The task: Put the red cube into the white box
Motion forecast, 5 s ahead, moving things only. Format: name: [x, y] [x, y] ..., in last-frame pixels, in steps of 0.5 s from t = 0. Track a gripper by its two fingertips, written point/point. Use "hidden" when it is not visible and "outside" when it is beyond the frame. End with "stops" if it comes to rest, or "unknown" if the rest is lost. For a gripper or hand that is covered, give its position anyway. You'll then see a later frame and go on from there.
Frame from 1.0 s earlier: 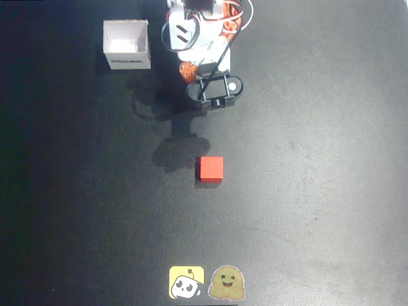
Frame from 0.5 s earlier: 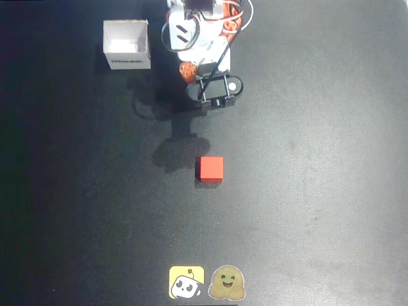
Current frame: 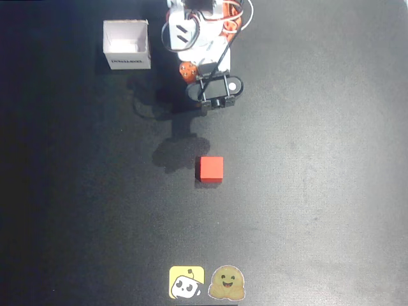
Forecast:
red cube: [212, 170] [212, 170] [212, 170] [212, 170] [212, 170] [212, 170] [217, 170] [193, 157] [157, 106] [145, 84] [132, 61]
gripper: [208, 98]/[208, 98] [208, 98]/[200, 99] [216, 109]/[199, 113] [220, 133]/[202, 138] [228, 153]/[201, 160] [231, 165]/[204, 171] [232, 167]/[219, 170] [211, 162]/[198, 163] [165, 97]/[153, 91] [133, 41]/[126, 31] [127, 34]/[116, 19]

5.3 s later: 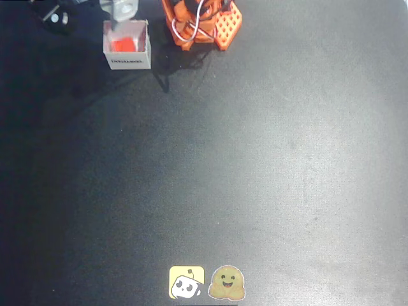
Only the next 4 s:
gripper: [125, 34]/[114, 19] [126, 93]/[126, 93] [200, 125]/[199, 125] [206, 110]/[206, 110] [207, 99]/[207, 99] stops

